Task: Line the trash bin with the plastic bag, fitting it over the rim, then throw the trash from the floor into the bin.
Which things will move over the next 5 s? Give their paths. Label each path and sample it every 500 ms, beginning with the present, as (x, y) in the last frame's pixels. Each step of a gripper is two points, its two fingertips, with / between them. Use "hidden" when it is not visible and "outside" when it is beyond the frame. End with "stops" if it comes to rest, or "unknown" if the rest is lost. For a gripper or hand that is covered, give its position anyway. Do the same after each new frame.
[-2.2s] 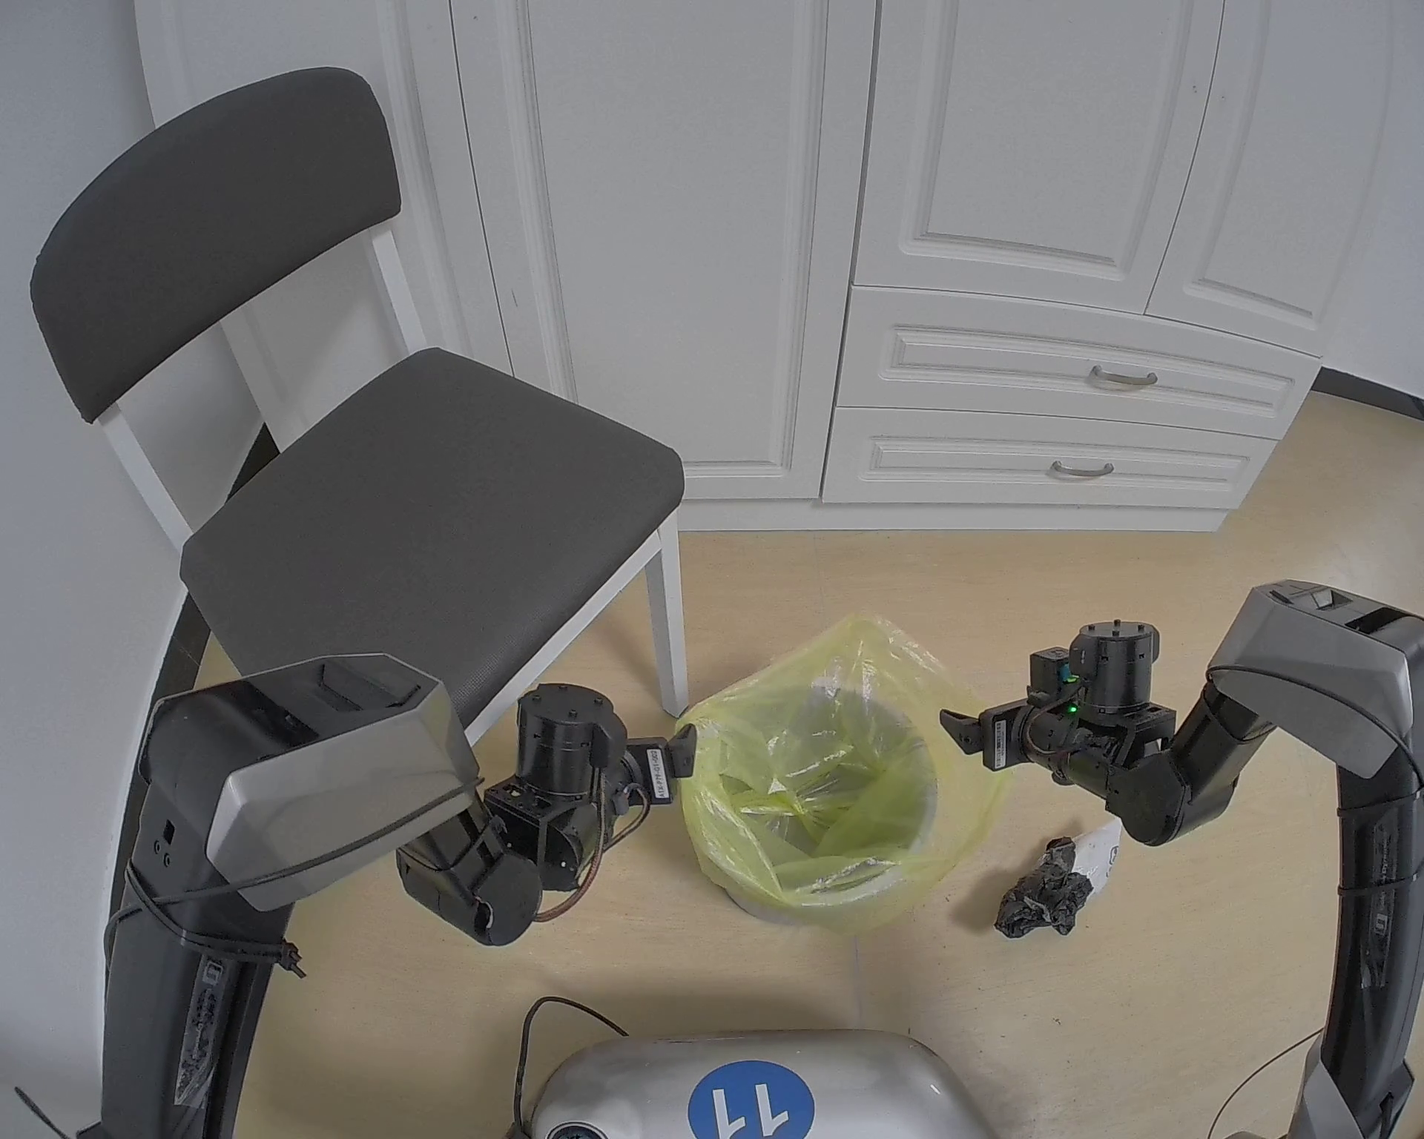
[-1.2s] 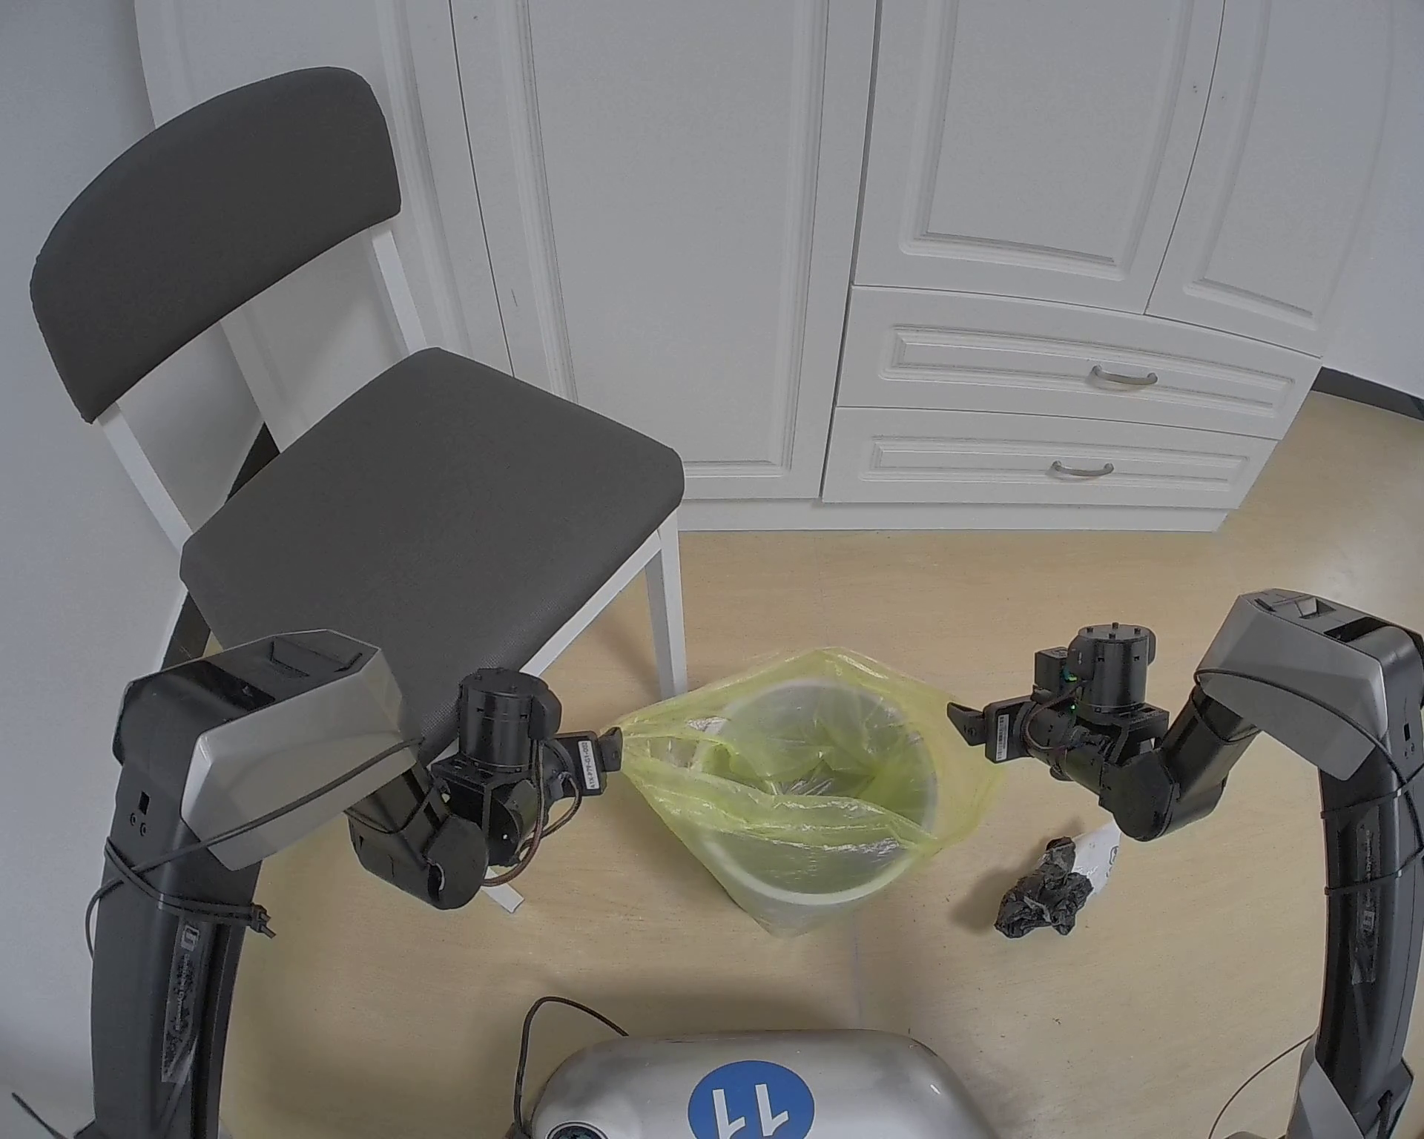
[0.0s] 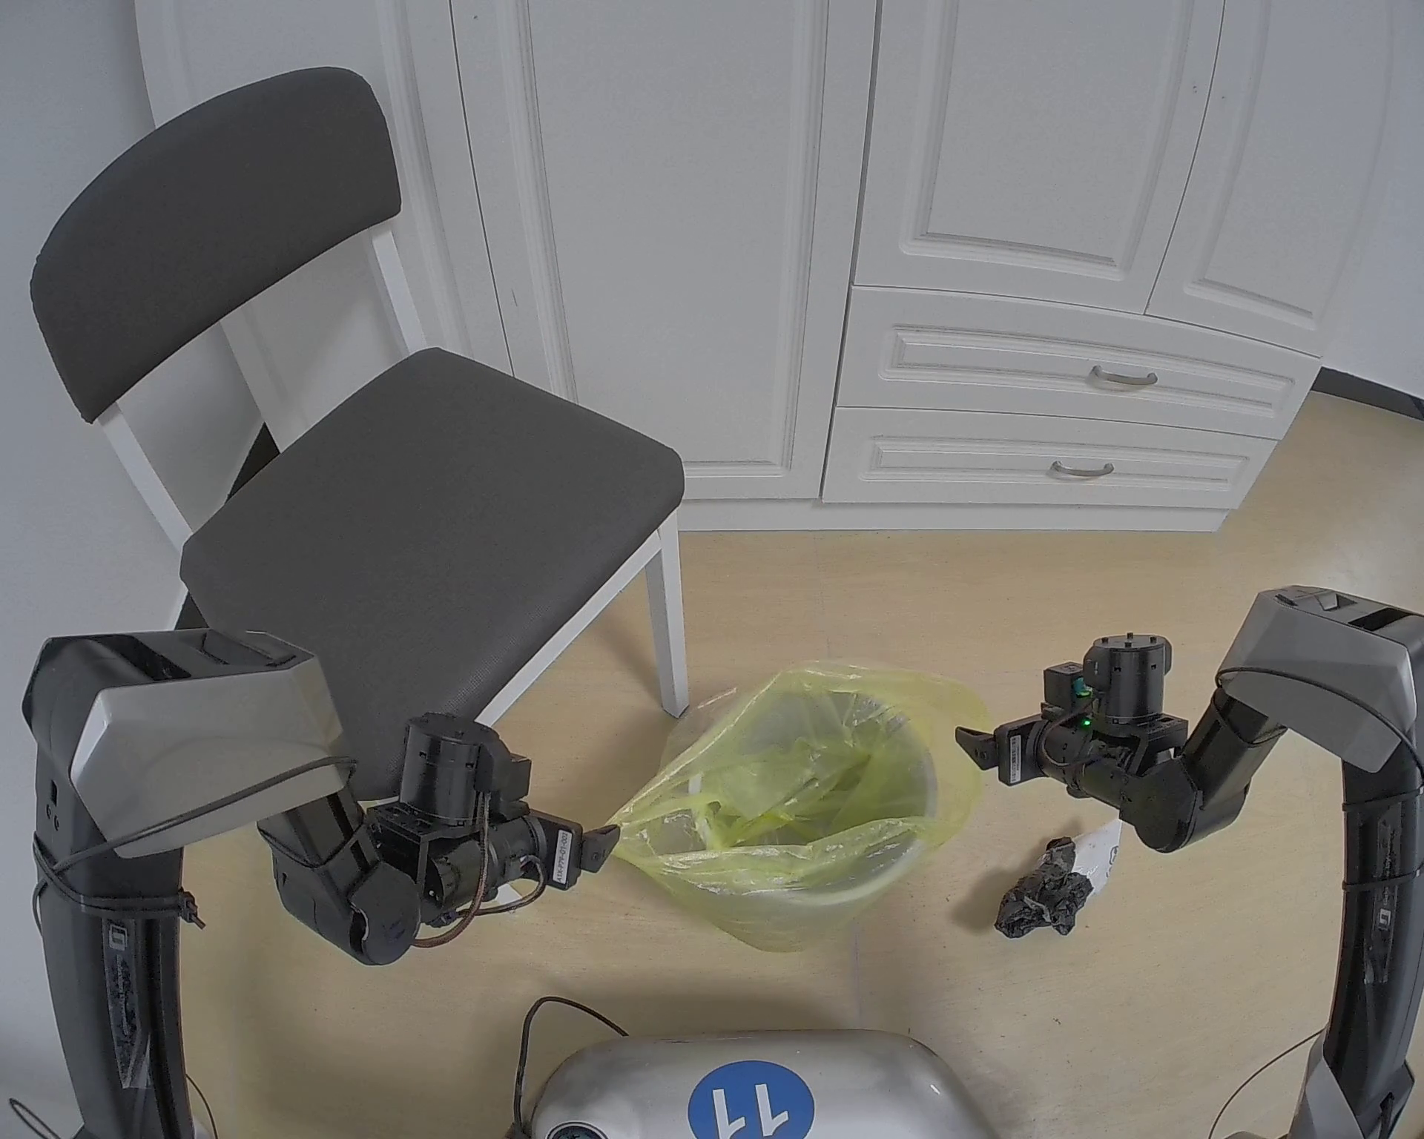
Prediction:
yellow plastic bag: (805, 803) (805, 799) (805, 799) (805, 799) (805, 799) (804, 789) (805, 772) (807, 784) (805, 798) stops
robot's left gripper: (517, 807)/(613, 836) (533, 788)/(632, 817) (559, 761)/(660, 778) (604, 772)/(706, 782) (632, 765)/(733, 774) (591, 709)/(686, 702) (590, 684)/(680, 665) (589, 707)/(677, 690) (566, 748)/(656, 737) (559, 721)/(656, 710) (565, 708)/(671, 707)
robot's right gripper: (962, 732)/(1043, 709) (969, 724)/(1049, 696) (970, 725)/(1051, 700) (951, 698)/(1034, 695) (932, 705)/(1015, 703) (928, 692)/(1010, 699) (922, 674)/(1000, 696) (917, 700)/(991, 722) (934, 730)/(1010, 749) (960, 692)/(1040, 708) (974, 682)/(1061, 689)

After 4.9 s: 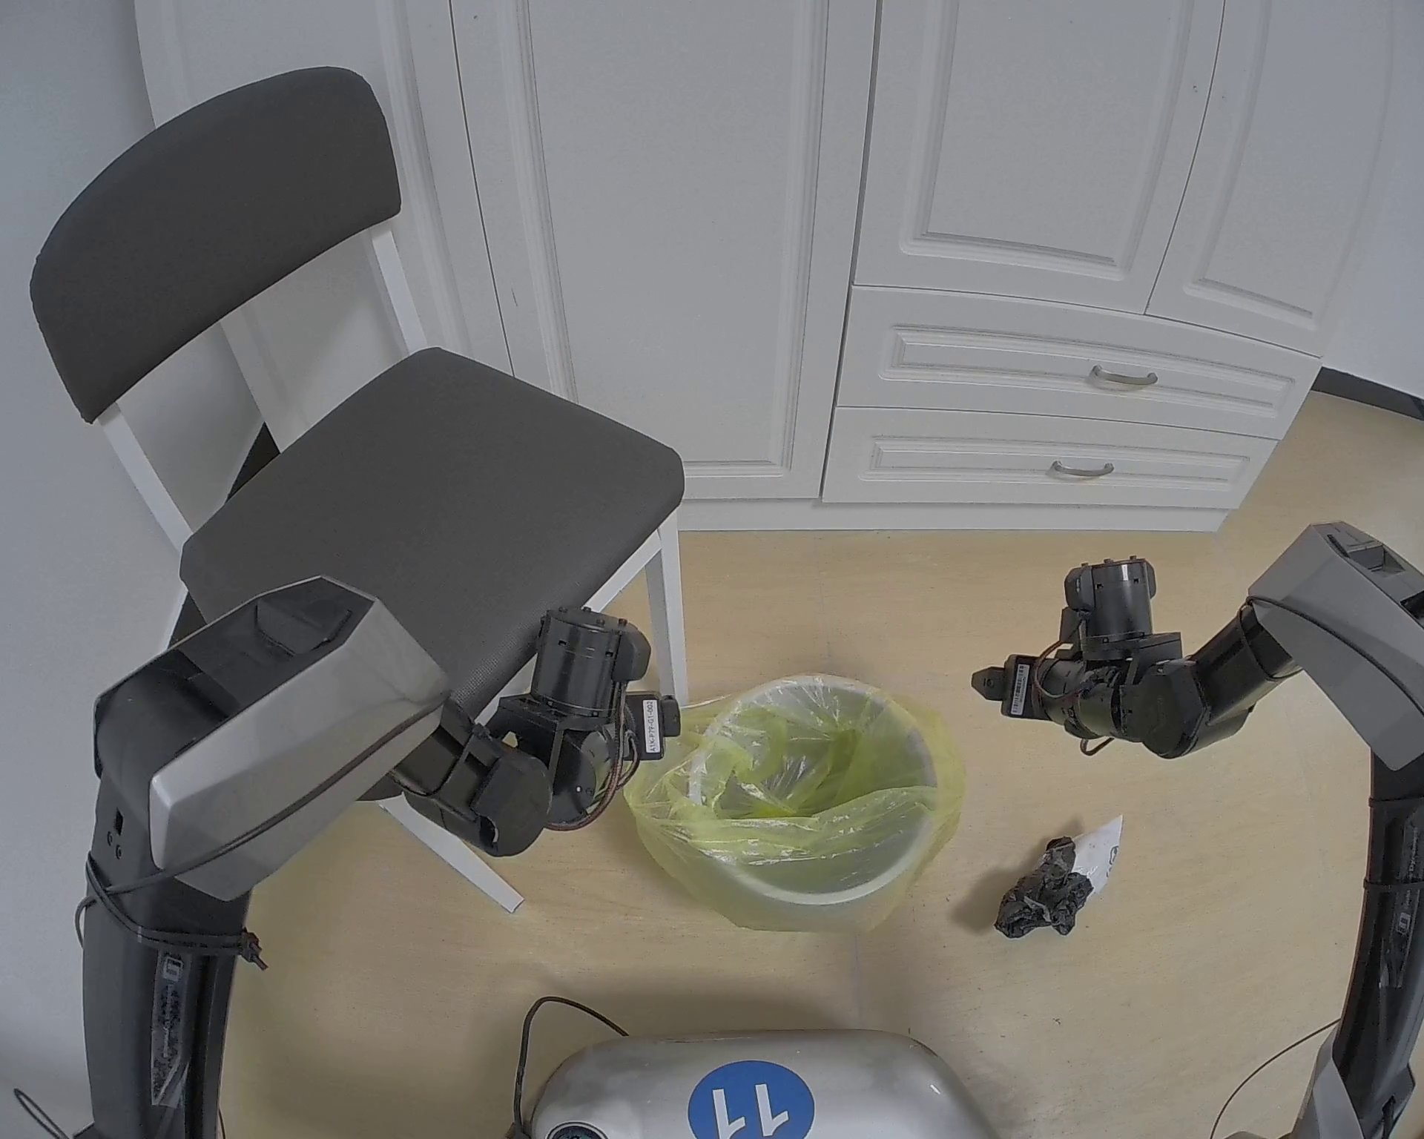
robot's left gripper: (562, 711)/(666, 708) (568, 711)/(677, 714) (562, 731)/(676, 735) (562, 733)/(678, 738) (565, 734)/(681, 739) (564, 737)/(680, 743) (564, 734)/(680, 740) (566, 734)/(682, 740) (575, 755)/(689, 763) (596, 758)/(700, 763) (582, 775)/(678, 782)
robot's right gripper: (979, 681)/(1064, 689) (936, 702)/(1027, 703) (863, 709)/(962, 716) (820, 751)/(919, 764) (827, 850)/(930, 836) (822, 906)/(926, 874) (834, 879)/(940, 847) (780, 822)/(882, 816) (803, 918)/(904, 888) (804, 934)/(902, 904) (806, 943)/(903, 912)

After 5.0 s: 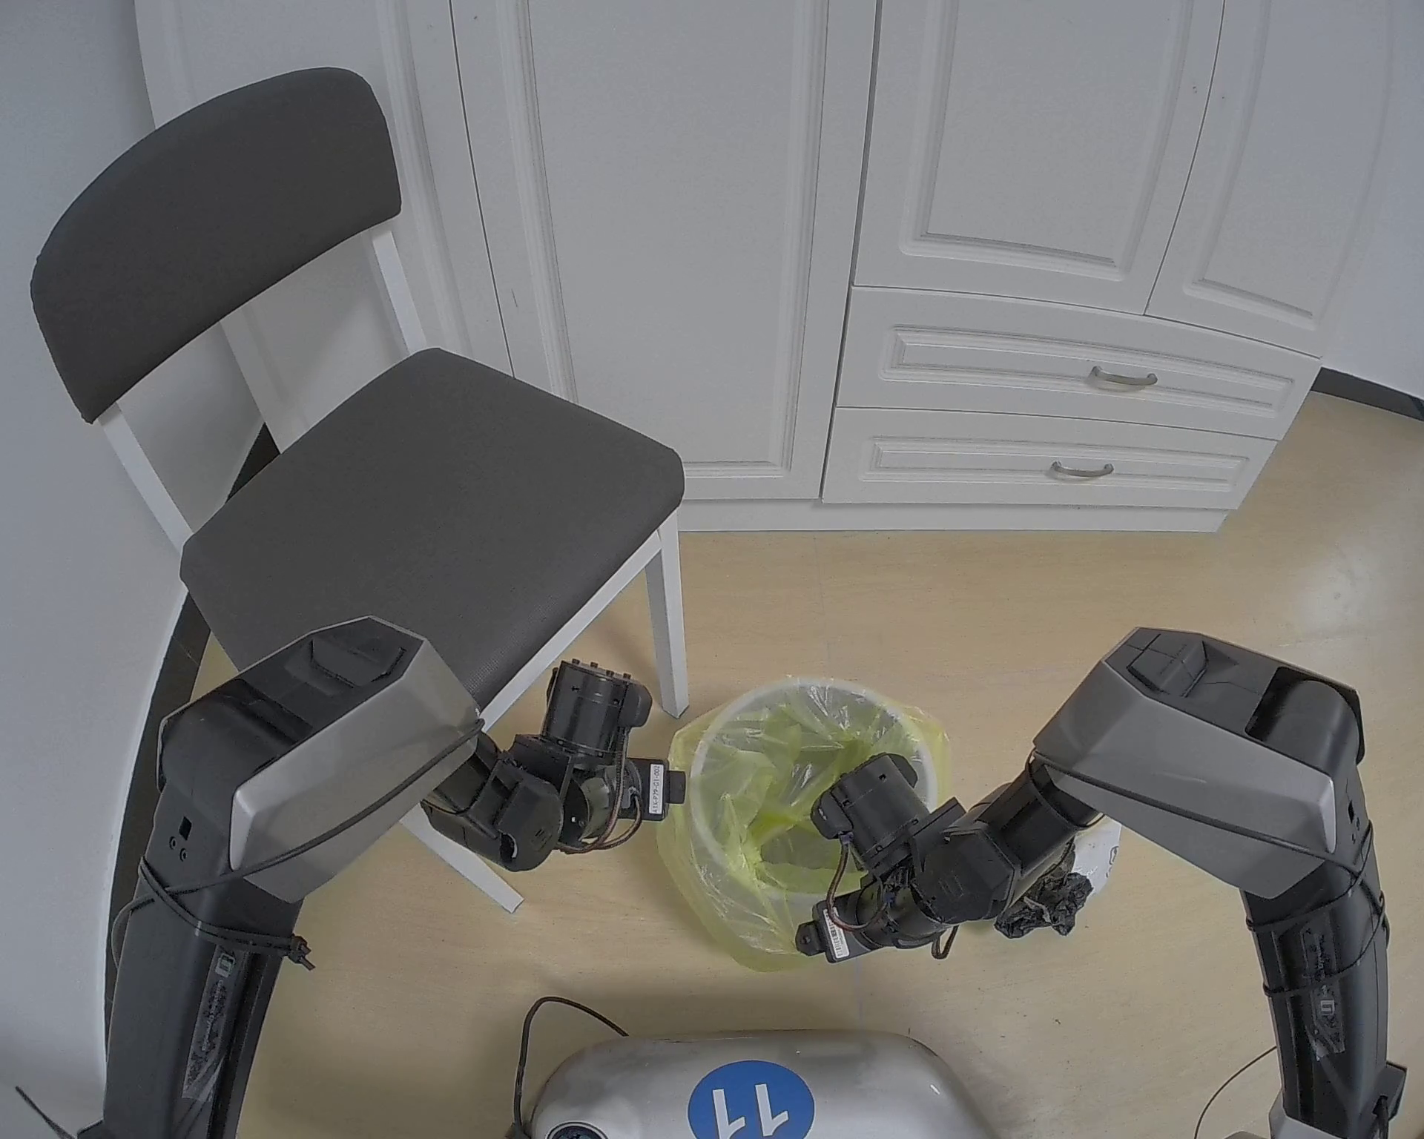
robot's left gripper: (582, 775)/(678, 782) (591, 764)/(682, 773) (580, 783)/(662, 801) (572, 778)/(655, 798) (565, 776)/(655, 803) (586, 756)/(682, 786) (623, 733)/(722, 765) (627, 759)/(722, 791) (585, 769)/(683, 801) (580, 785)/(673, 814) (599, 754)/(687, 780)
robot's right gripper: (806, 943)/(903, 912) (812, 933)/(911, 901) (909, 843)/(1001, 812) (957, 806)/(1041, 788) (925, 746)/(1004, 746) (916, 802)/(992, 793) (917, 811)/(993, 804) (921, 806)/(996, 801) (921, 802)/(997, 798) stops

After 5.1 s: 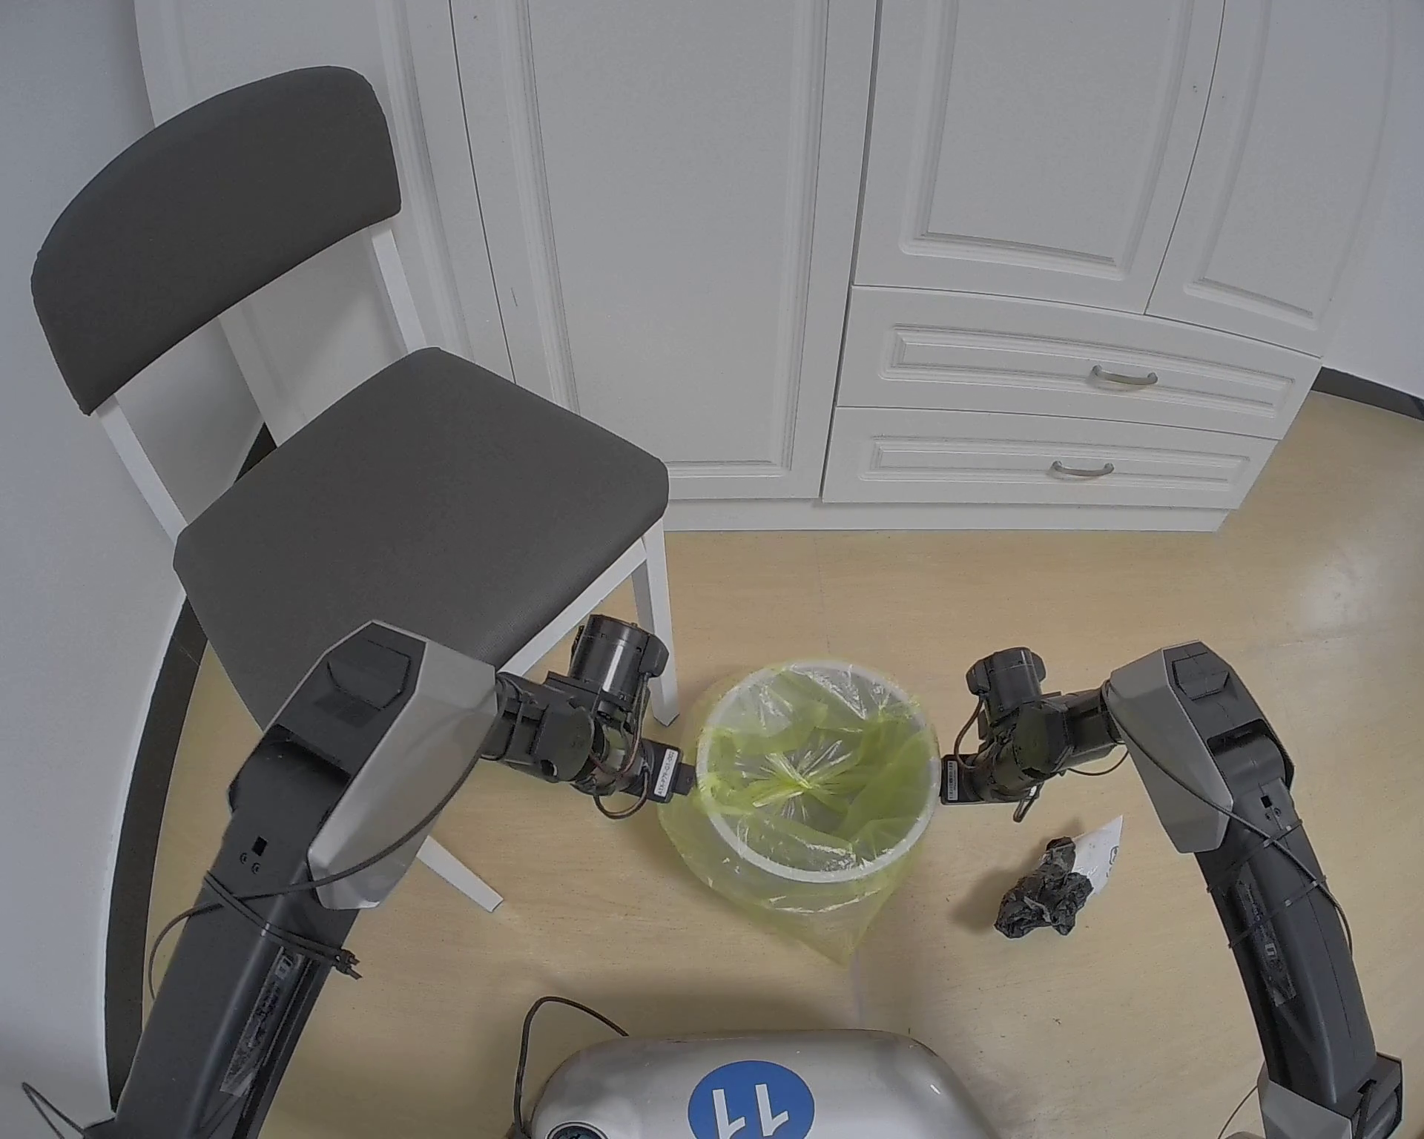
robot's left gripper: (600, 761)/(687, 785) (602, 780)/(685, 802) (578, 773)/(667, 797) (572, 740)/(669, 762) (612, 692)/(719, 718) (608, 662)/(727, 690) (542, 645)/(674, 668) (440, 652)/(576, 679) (346, 637)/(479, 656) (327, 625)/(460, 649) (332, 625)/(466, 650)
robot's right gripper: (927, 794)/(1002, 791) (927, 794)/(1002, 791) (936, 796)/(1011, 797) (984, 759)/(1052, 772) (1021, 702)/(1090, 719) (1062, 666)/(1135, 680) (1124, 694)/(1197, 708) (1191, 689)/(1264, 701) (1224, 679)/(1299, 687) (1200, 665)/(1275, 665) (1132, 736)/(1204, 737)

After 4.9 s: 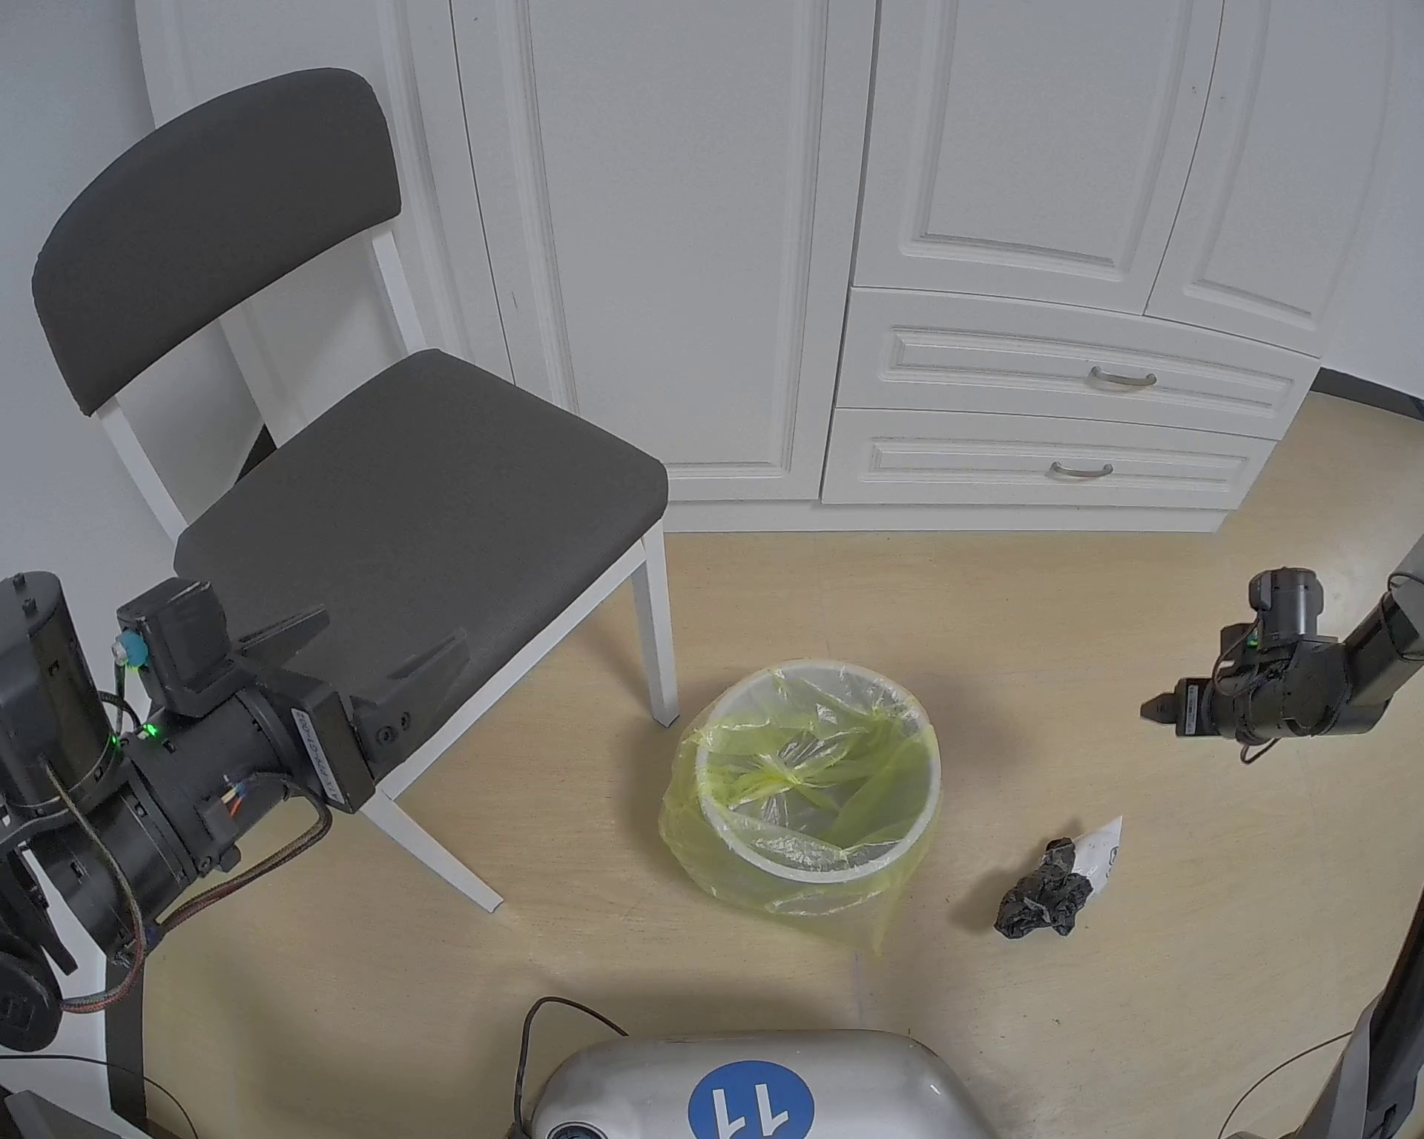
yellow plastic bag: (803, 796) (803, 796) (803, 796) (803, 796) (803, 788) (801, 754) stops
white trash bin: (814, 785) (814, 785) (814, 785) (814, 785) (814, 776) (810, 741) stops
crumpled black and white trash: (1057, 883) (1057, 883) (1057, 883) (1057, 883) (1055, 876) (1048, 848) (1046, 832) (1045, 816) (1042, 793) (1035, 743) (1027, 692)
grey chair with white legs: (360, 474) (360, 474) (360, 474) (360, 474) (363, 467) (374, 443) stops
robot's left gripper: (329, 624)/(463, 648) (342, 632)/(476, 657) (341, 626)/(475, 649) (350, 620)/(483, 640) (364, 601)/(497, 620) (361, 561)/(493, 571) (382, 583)/(516, 605) (385, 594)/(519, 619) (377, 616)/(509, 647) (348, 618)/(480, 653) (322, 603)/(455, 635)
robot's right gripper: (1148, 713)/(1220, 712) (1083, 797)/(1153, 799) (1059, 797)/(1127, 804) (1026, 841)/(1095, 837) (1023, 844)/(1093, 841) (1021, 836)/(1089, 833) (1047, 838)/(1058, 837) (1055, 825)/(1058, 826) (1062, 776)/(1065, 778) (1080, 750)/(1082, 752) (1097, 669)/(1100, 670)

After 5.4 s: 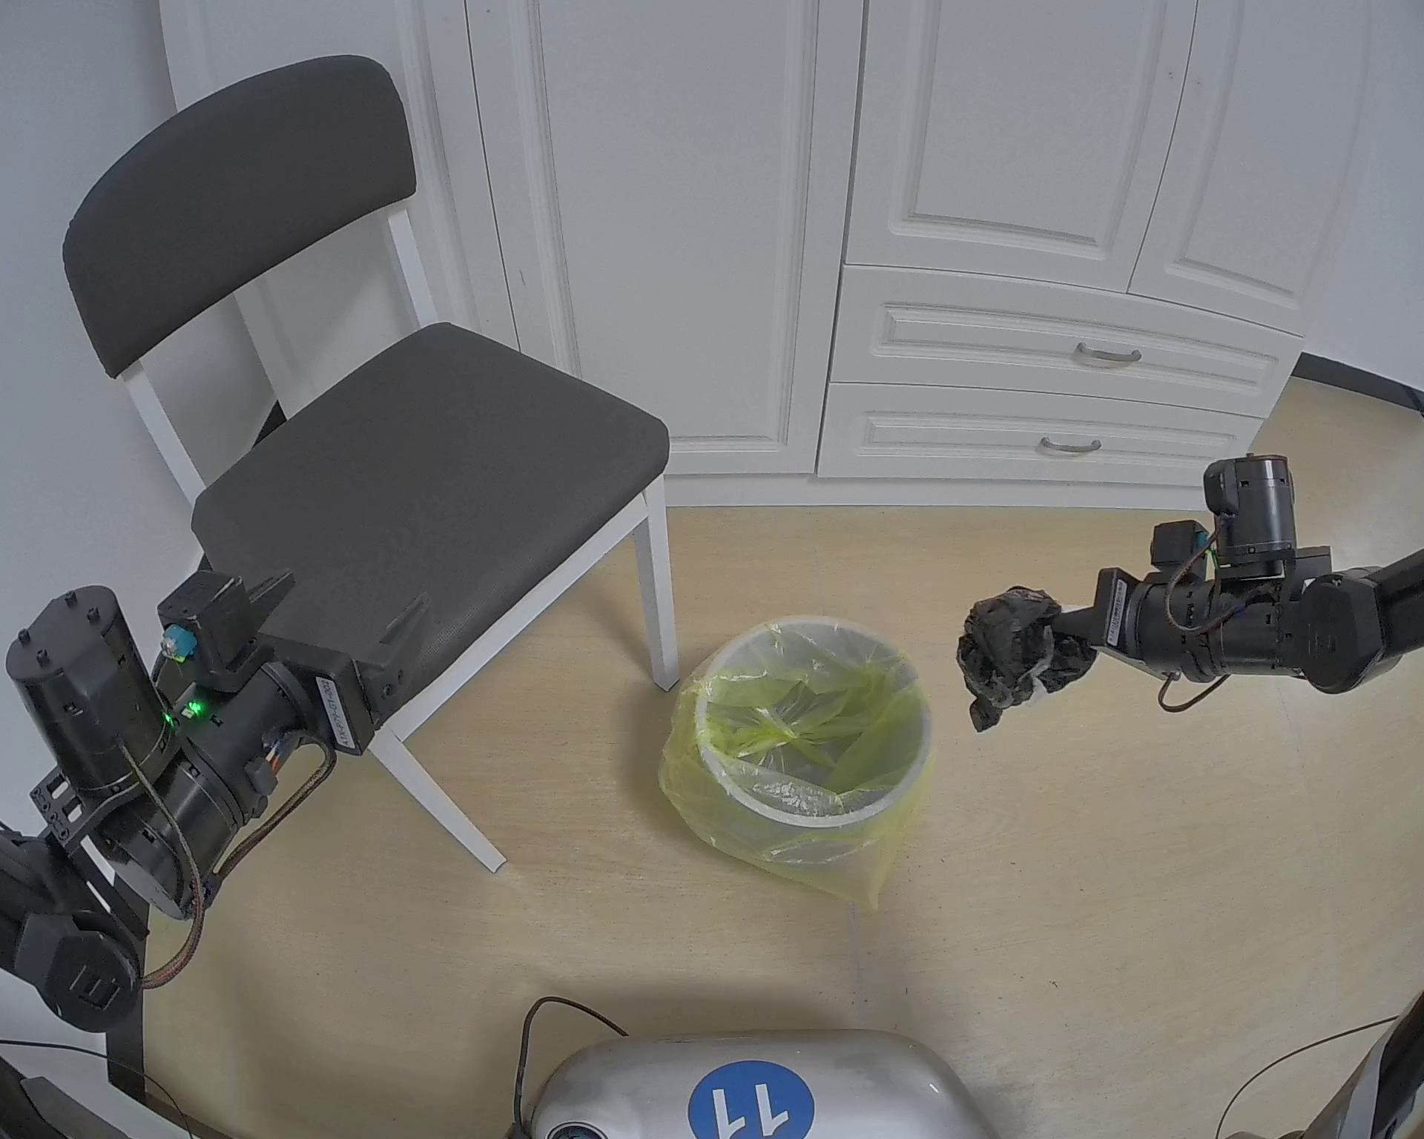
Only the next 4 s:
yellow plastic bag: (801, 754) (801, 754) (801, 754) (801, 754) (801, 779) (803, 795) (803, 815) stops
white trash bin: (810, 741) (810, 741) (810, 741) (810, 741) (812, 767) (815, 784) (816, 804) stops
crumpled black and white trash: (1021, 652) (917, 652) (881, 672) (877, 674) (872, 676) (856, 701) (832, 731) (797, 786) (783, 822)
grey chair with white legs: (374, 443) (374, 443) (374, 443) (374, 443) (367, 460) (363, 470) (357, 484) stops
robot's left gripper: (294, 586)/(425, 610) (287, 572)/(417, 597) (244, 541)/(372, 566) (241, 522)/(366, 546) (241, 522)/(365, 543) (245, 519)/(367, 547) (256, 537)/(376, 567) (262, 541)/(382, 573) (266, 545)/(386, 578)
robot's right gripper: (1053, 628)/(1057, 630) (949, 624)/(953, 626) (915, 642)/(919, 644) (913, 643)/(917, 646) (910, 651)/(915, 653) (893, 673)/(898, 675) (868, 707)/(872, 709) (816, 765)/(820, 767) (803, 820)/(807, 822)

